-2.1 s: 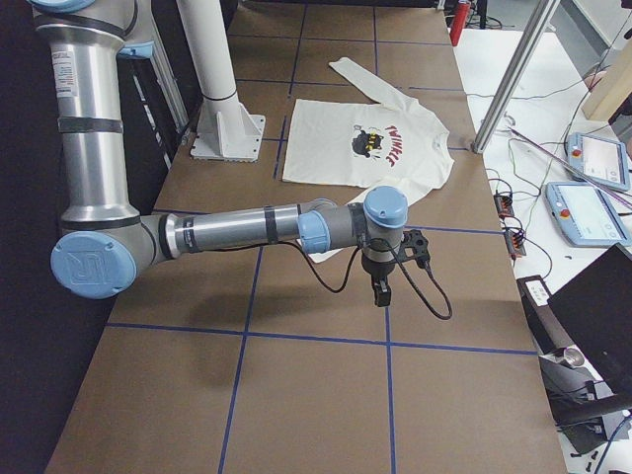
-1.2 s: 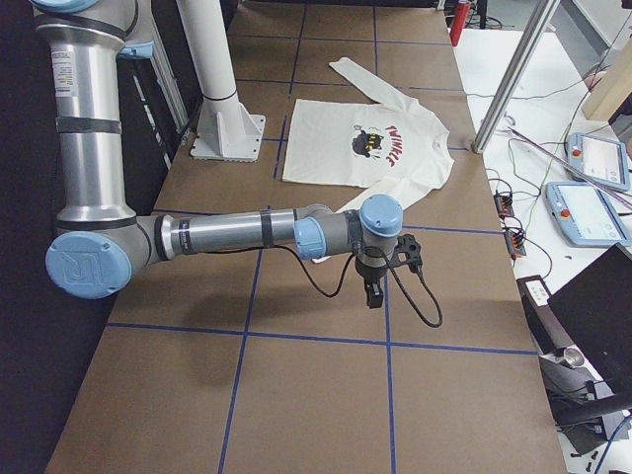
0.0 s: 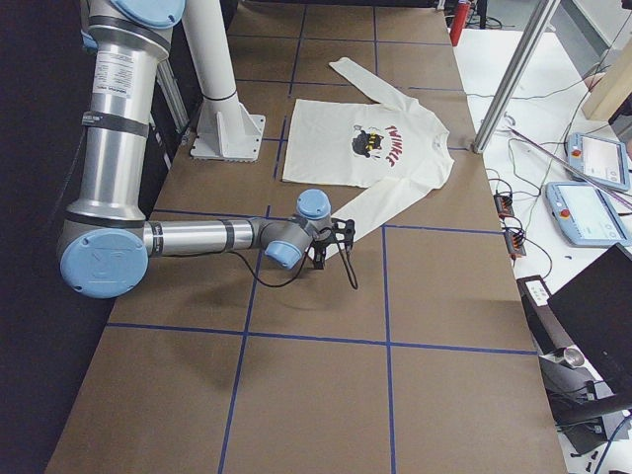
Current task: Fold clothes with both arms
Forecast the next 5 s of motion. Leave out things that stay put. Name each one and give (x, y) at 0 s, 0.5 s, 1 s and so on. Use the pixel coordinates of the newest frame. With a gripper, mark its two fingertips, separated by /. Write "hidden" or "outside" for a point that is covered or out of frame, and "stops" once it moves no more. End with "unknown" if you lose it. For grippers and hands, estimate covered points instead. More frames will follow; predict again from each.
robot's left gripper: outside outside outside outside outside outside outside/(359, 1) (359, 24)/(355, 29) (353, 43)/(350, 50) (348, 51)/(347, 57) (348, 54)/(346, 59)
robot's right gripper: (325, 242)/(322, 265) (320, 250)/(317, 266) (314, 258)/(314, 258) (341, 198)/(341, 198) (388, 107)/(388, 108) (386, 74)/(386, 74) (373, 72)/(373, 77) (377, 53)/(373, 72) (377, 87)/(371, 107) (373, 104)/(365, 125) (372, 106)/(364, 128)

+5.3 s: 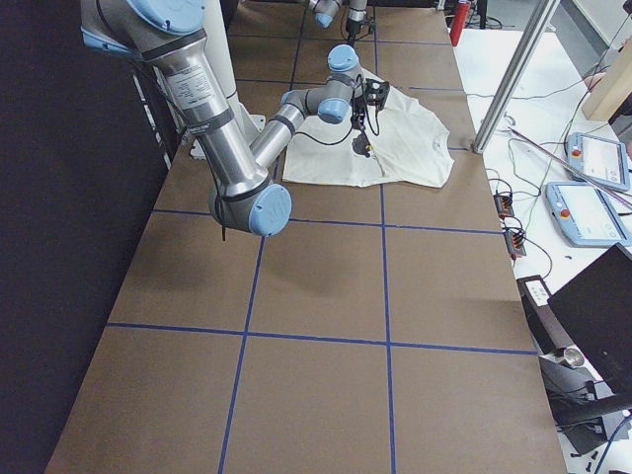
robot's left gripper: (348, 56)/(346, 61) (347, 60)/(346, 62) (346, 60)/(346, 60) (347, 55)/(346, 60) (347, 56)/(345, 61) (346, 58)/(344, 62) (344, 61)/(344, 62) (353, 64)/(353, 64) (363, 115)/(363, 116) (371, 158)/(371, 158) (369, 123)/(372, 125)
robot's right gripper: (372, 106)/(364, 128) (371, 107)/(363, 128) (371, 106)/(364, 128) (372, 105)/(364, 127) (372, 105)/(365, 127) (372, 106)/(365, 128) (372, 109)/(365, 131) (382, 119)/(375, 143) (387, 150)/(380, 176) (385, 156)/(379, 182) (364, 150)/(356, 174)

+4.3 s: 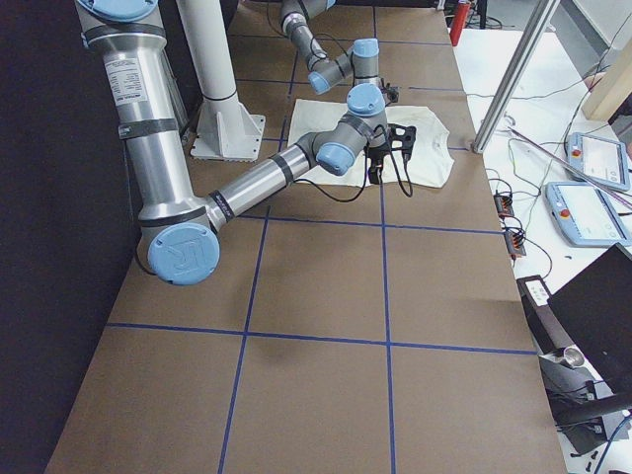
robot's left gripper: (369, 147)/(369, 147) (373, 145)/(375, 147) (363, 98)/(365, 99) (355, 87)/(357, 89) (354, 87)/(356, 88) (354, 86)/(356, 88) (353, 85)/(356, 86) (333, 78)/(339, 82) (311, 84)/(316, 91) (306, 92)/(310, 99) (301, 96)/(304, 103)
robot's right gripper: (386, 155)/(380, 181) (377, 155)/(371, 180) (338, 147)/(329, 168) (299, 152)/(288, 170) (290, 164)/(280, 178) (288, 173)/(279, 186) (283, 179)/(283, 179) (284, 169)/(284, 169) stops

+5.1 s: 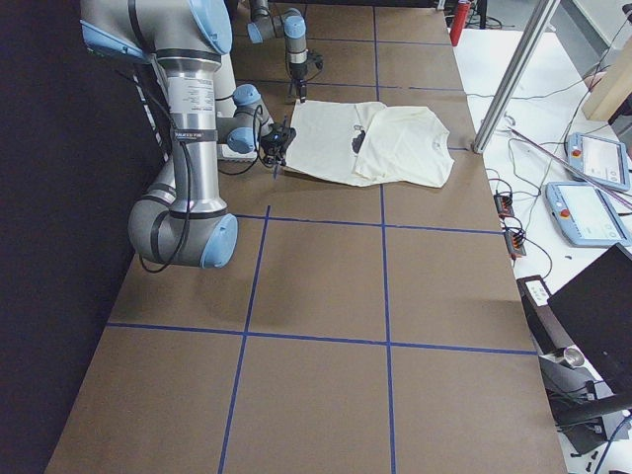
cream long-sleeved shirt: (366, 143) (366, 143) (366, 143) (366, 143) (366, 143) (365, 143) (359, 142) (354, 140) (367, 141) (377, 141) (384, 140)
robot's left gripper: (299, 97)/(302, 103) (296, 98)/(299, 104) (296, 98)/(298, 104) (296, 99)/(298, 104) (296, 100)/(298, 104) (296, 100)/(296, 100) (280, 87)/(280, 87) (284, 84)/(284, 84) (337, 84)/(337, 84) (379, 91)/(379, 91) (391, 94)/(392, 94)
robot's right gripper: (284, 165)/(284, 165) (284, 165)/(284, 165) (284, 166)/(284, 166) (285, 166)/(285, 166) (285, 166)/(285, 166) (285, 166)/(285, 166) (274, 163)/(274, 163) (280, 157)/(280, 157) (340, 161)/(340, 161) (394, 172)/(394, 172) (417, 171)/(417, 171)

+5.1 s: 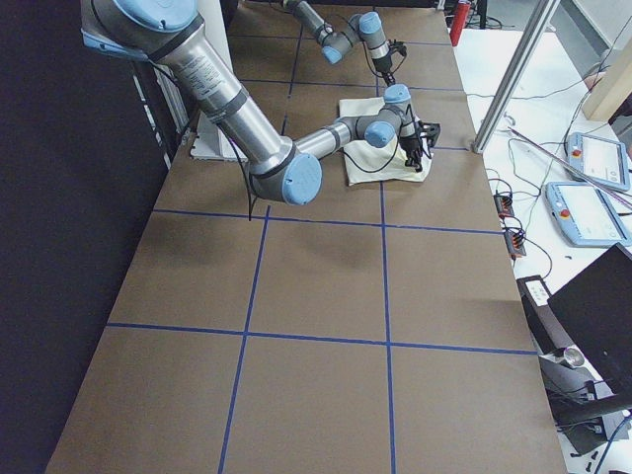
cream long-sleeved shirt: (385, 140) (385, 140) (385, 140) (385, 140) (379, 142) (364, 147) (349, 152) (331, 156) (310, 160) (297, 162) (297, 162)
robot's left gripper: (393, 95)/(393, 95) (396, 93)/(397, 95) (398, 89)/(400, 91) (400, 87)/(402, 89) (400, 87)/(402, 89) (400, 87)/(402, 90) (400, 87)/(401, 88) (385, 84)/(385, 84) (367, 78)/(370, 77) (343, 89)/(350, 90) (321, 108)/(329, 113)
robot's right gripper: (419, 171)/(419, 171) (409, 160)/(408, 163) (368, 161)/(364, 171) (359, 172)/(352, 183) (354, 175)/(348, 184) (349, 179)/(349, 179) (312, 158)/(312, 158) (252, 146)/(252, 147) (243, 146)/(239, 152) (317, 143)/(302, 162) (350, 145)/(336, 165)

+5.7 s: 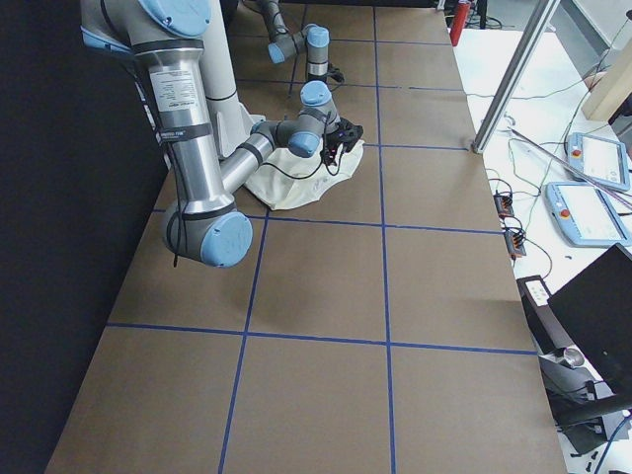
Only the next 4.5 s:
cream long-sleeved shirt: (297, 162) (308, 157) (319, 152) (344, 146) (351, 145) stops
robot's left gripper: (312, 113)/(319, 119) (313, 116)/(316, 119) (329, 109)/(330, 110) (385, 114)/(386, 114) (401, 114)/(404, 116) (382, 99)/(387, 102) (378, 95)/(383, 98) (378, 95)/(383, 97) (378, 95)/(383, 97) (374, 87)/(379, 88)
robot's right gripper: (349, 145)/(336, 164) (350, 144)/(336, 164) (349, 144)/(336, 163) (344, 133)/(332, 153) (337, 127)/(326, 147) (313, 138)/(303, 156) (301, 152)/(294, 164) (299, 157)/(294, 165) (295, 161)/(295, 161) (292, 153)/(292, 153)

